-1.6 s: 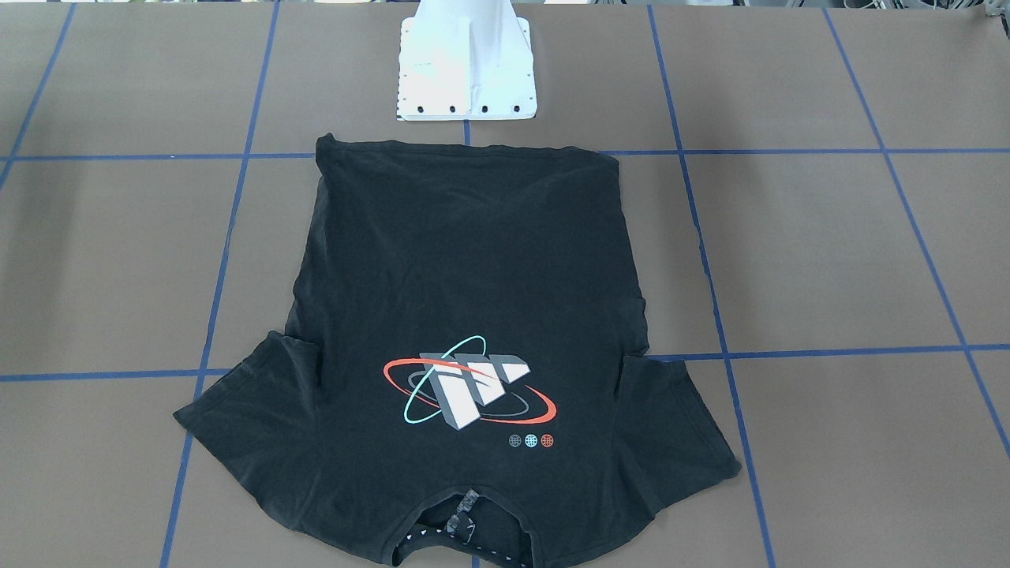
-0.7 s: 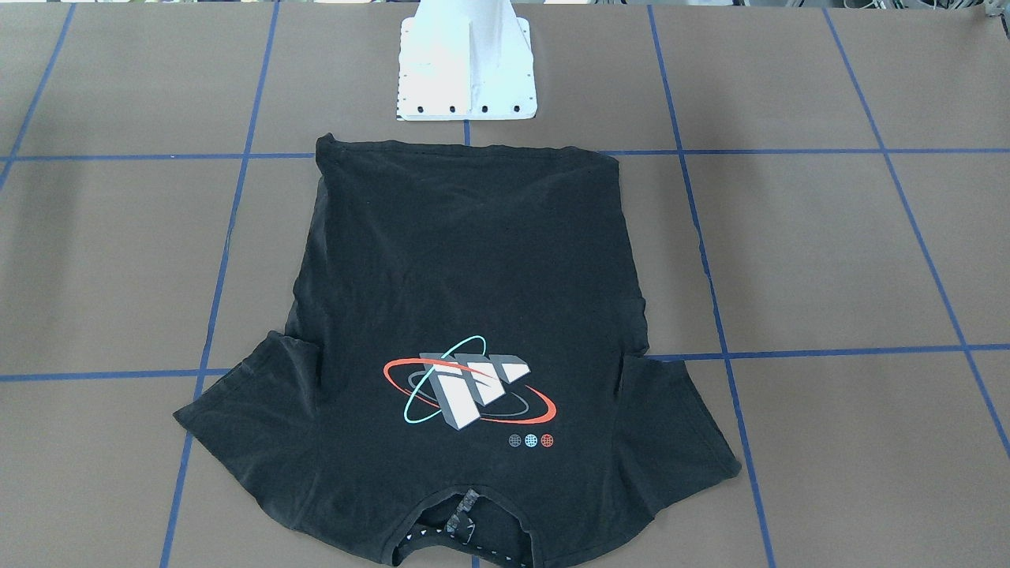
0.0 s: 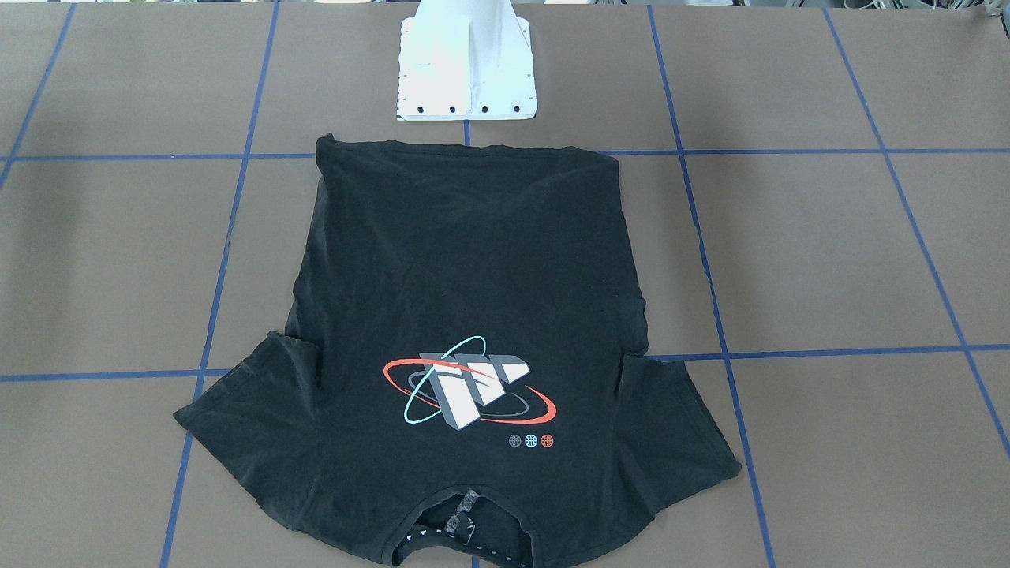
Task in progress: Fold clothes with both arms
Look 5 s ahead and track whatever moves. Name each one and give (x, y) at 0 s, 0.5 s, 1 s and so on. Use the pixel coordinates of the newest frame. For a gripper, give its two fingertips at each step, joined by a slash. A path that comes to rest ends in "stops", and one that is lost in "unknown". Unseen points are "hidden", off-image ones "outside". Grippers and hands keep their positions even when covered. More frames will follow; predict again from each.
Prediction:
robot's right gripper: outside (5, 326)/outside (100, 392)/(43, 394) (165, 399)/(115, 400) (191, 408)/(147, 410) (188, 419)/(151, 420) (186, 426)/(168, 426) (186, 427)/(186, 427) (229, 421)/(229, 421) (355, 422)/(355, 422) (393, 436)/(393, 436)

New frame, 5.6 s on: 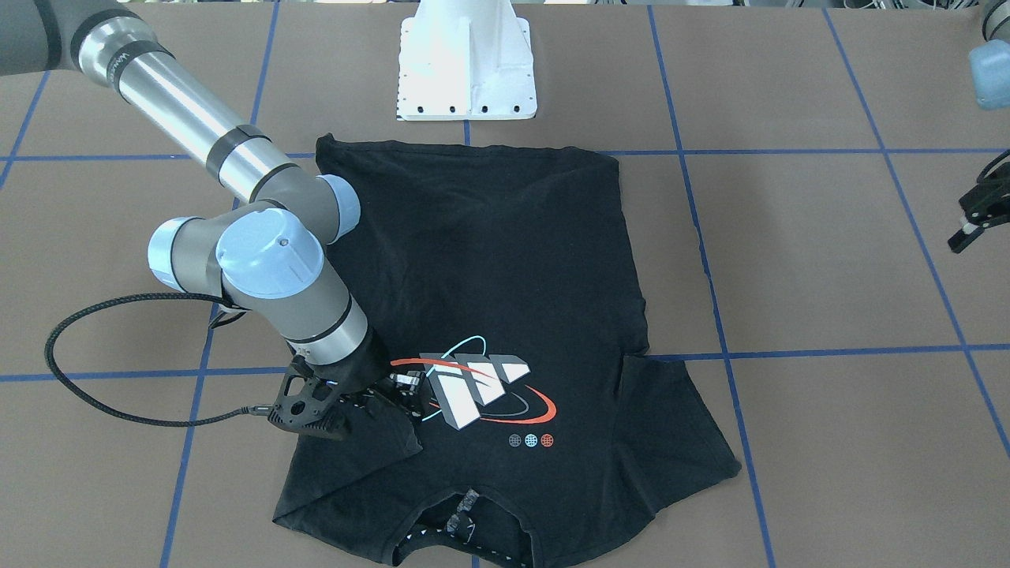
robot's left gripper: outside/(956, 251) (853, 396)/(790, 362) (773, 466)/(720, 434) (760, 480)/(716, 454) (751, 476)/(716, 456) (750, 474)/(719, 456) (747, 474)/(718, 457) (741, 475)/(721, 464) (731, 477)/(731, 476) (720, 475)/(720, 475) (666, 435)/(666, 435)
robot's right gripper: (418, 421)/(383, 416) (364, 368)/(310, 364) (319, 357)/(266, 354) (289, 326)/(238, 325) (288, 320)/(237, 319) (289, 321)/(239, 319) (289, 321)/(238, 320) (289, 321)/(238, 320) (288, 323)/(238, 321) (288, 320)/(237, 319) (261, 319)/(211, 318)

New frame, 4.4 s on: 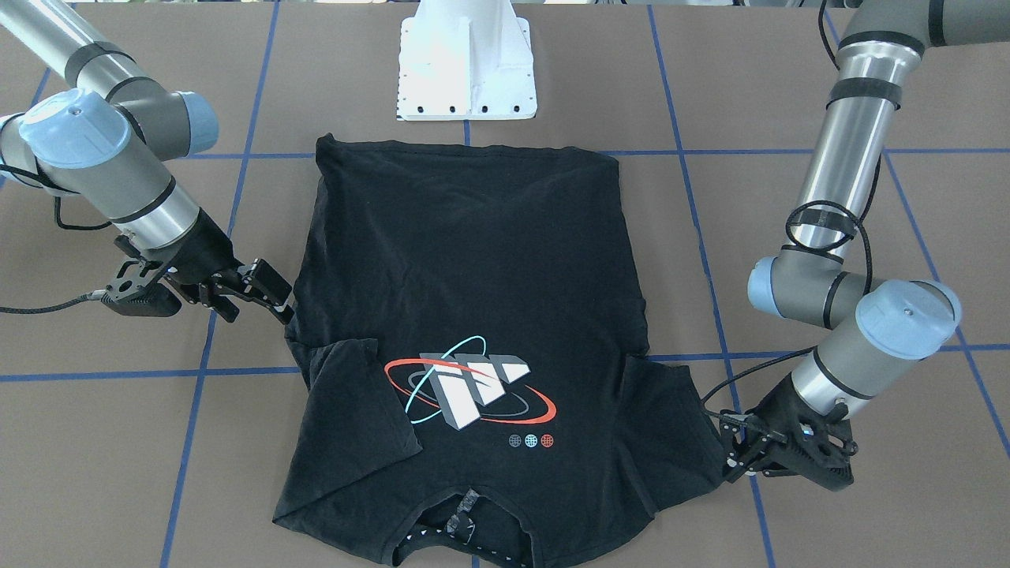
black printed T-shirt: (480, 363) (474, 361) (469, 358) (464, 357) stops
robot's left gripper: (725, 477)/(724, 477) (682, 443)/(682, 443) (566, 413)/(565, 413) (549, 417)/(526, 411) (587, 376)/(531, 356) (604, 316)/(552, 293) (598, 293)/(548, 270) (581, 278)/(532, 253) (589, 269)/(540, 243) (592, 269)/(543, 244) (597, 253)/(550, 227)
robot's right gripper: (289, 320)/(238, 319) (266, 319)/(215, 318) (252, 322)/(202, 321) (253, 325)/(202, 323) (280, 306)/(235, 299) (320, 211)/(283, 206) (316, 163)/(281, 157) (330, 145)/(297, 141) (338, 150)/(308, 146) (331, 152)/(323, 151) (330, 142)/(329, 142)

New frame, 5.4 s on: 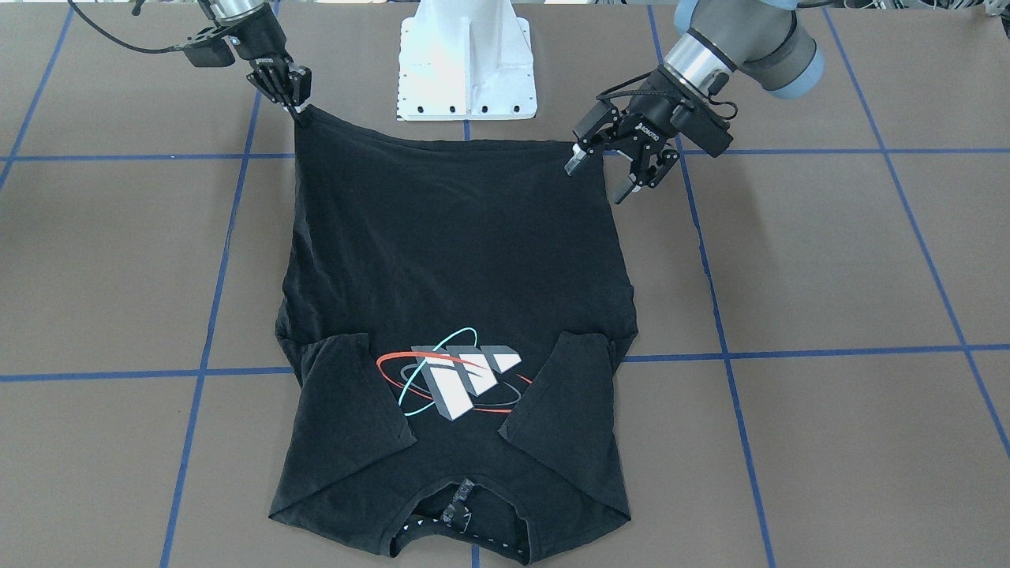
black printed T-shirt: (453, 342) (443, 322) (443, 320) (443, 319) (443, 318) (443, 317) (441, 304) (437, 281) (432, 259) (434, 289) (435, 318)
robot's left gripper: (611, 202)/(568, 177) (629, 166)/(592, 154) (626, 146)/(592, 137) (612, 141)/(580, 133) (595, 144)/(568, 137) (588, 146)/(577, 143) (580, 139)/(580, 138) (581, 88)/(580, 88) (570, 60)/(570, 59) (566, 163)/(565, 162) (601, 256)/(600, 256)
robot's right gripper: (308, 127)/(306, 127) (310, 107)/(309, 107) (313, 101)/(312, 101) (313, 101)/(312, 101) (313, 101)/(312, 101) (314, 99)/(313, 99) (312, 95)/(311, 95) (286, 80)/(284, 80) (259, 70)/(257, 70) (268, 125)/(267, 125) (252, 224)/(250, 223)

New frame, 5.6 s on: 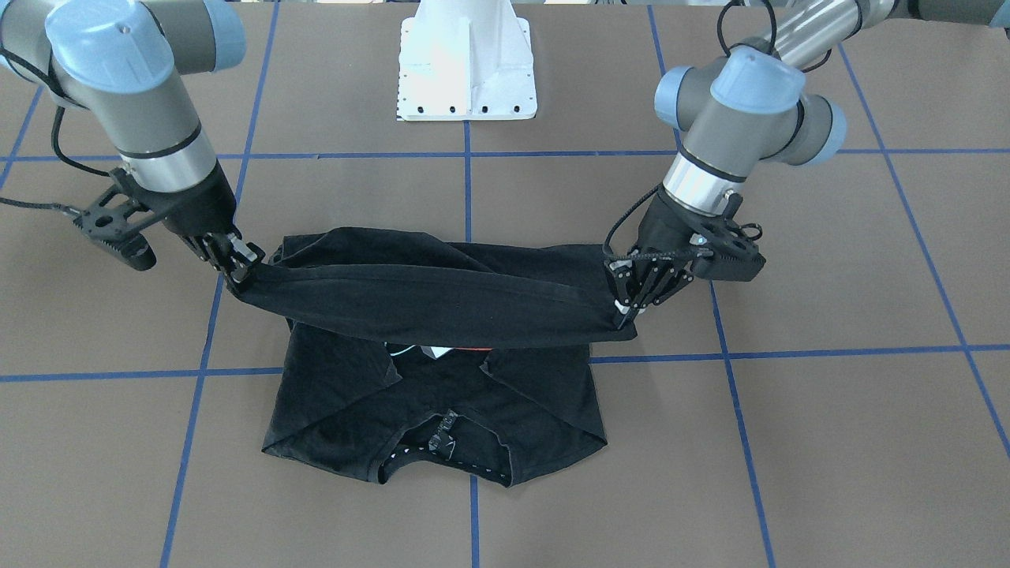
black printed T-shirt: (437, 350) (442, 356) (447, 363) (450, 366) (450, 366) (450, 366) (450, 366) (443, 361) (437, 356) (430, 351) (417, 292)
robot's left gripper: (626, 360)/(625, 360) (643, 407)/(638, 407) (669, 418)/(639, 421) (660, 409)/(629, 409) (658, 404)/(627, 403) (657, 402)/(625, 401) (659, 401)/(628, 400) (669, 399)/(638, 399) (669, 399)/(638, 399) (663, 394)/(632, 393) (651, 365)/(621, 360)
robot's right gripper: (248, 319)/(247, 318) (258, 392)/(256, 391) (282, 455)/(257, 439) (274, 427)/(225, 399) (288, 341)/(253, 323) (319, 291)/(283, 278) (313, 261)/(277, 251) (316, 262)/(285, 253) (304, 263)/(299, 261) (289, 237)/(288, 237) (319, 137)/(318, 137)

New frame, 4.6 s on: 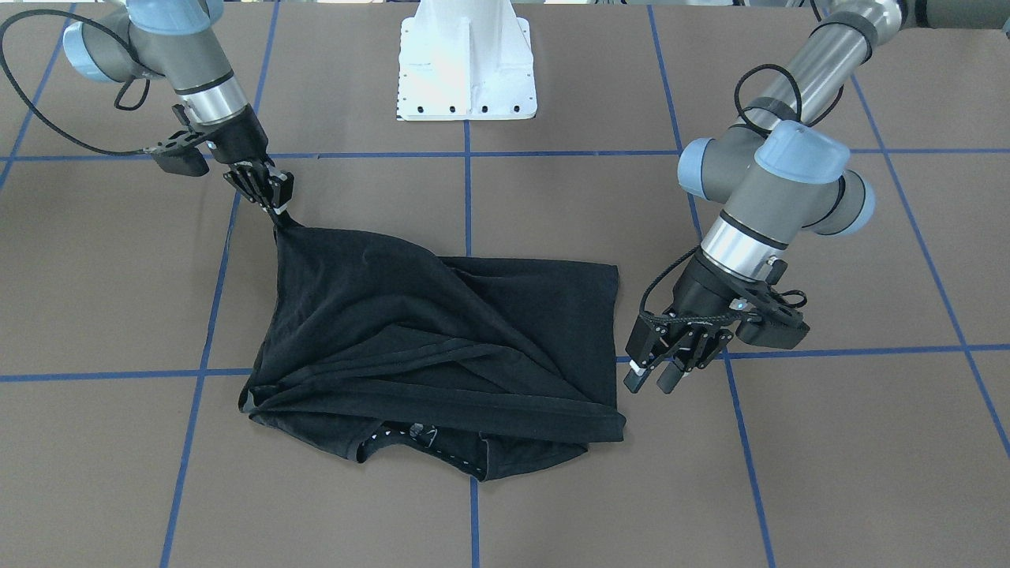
black printed T-shirt: (429, 350) (415, 284) (406, 236) (409, 234) (409, 234) (409, 234) (411, 235) (413, 236) (424, 256) (442, 289) (459, 322)
robot's left gripper: (660, 391)/(629, 390) (651, 360)/(620, 356) (648, 338)/(618, 332) (632, 314)/(603, 308) (608, 265)/(581, 262) (594, 263)/(571, 262) (582, 264)/(565, 263) (575, 266)/(574, 266) (602, 312)/(602, 312) (572, 437)/(572, 437) (568, 485)/(559, 485)
robot's right gripper: (288, 228)/(287, 228) (325, 124)/(324, 124) (367, 51)/(363, 50) (388, 38)/(358, 34) (348, 72)/(311, 65) (321, 105)/(283, 94) (320, 110)/(282, 99) (320, 111)/(282, 100) (318, 111)/(281, 100) (313, 114)/(276, 103) (322, 131)/(286, 120)

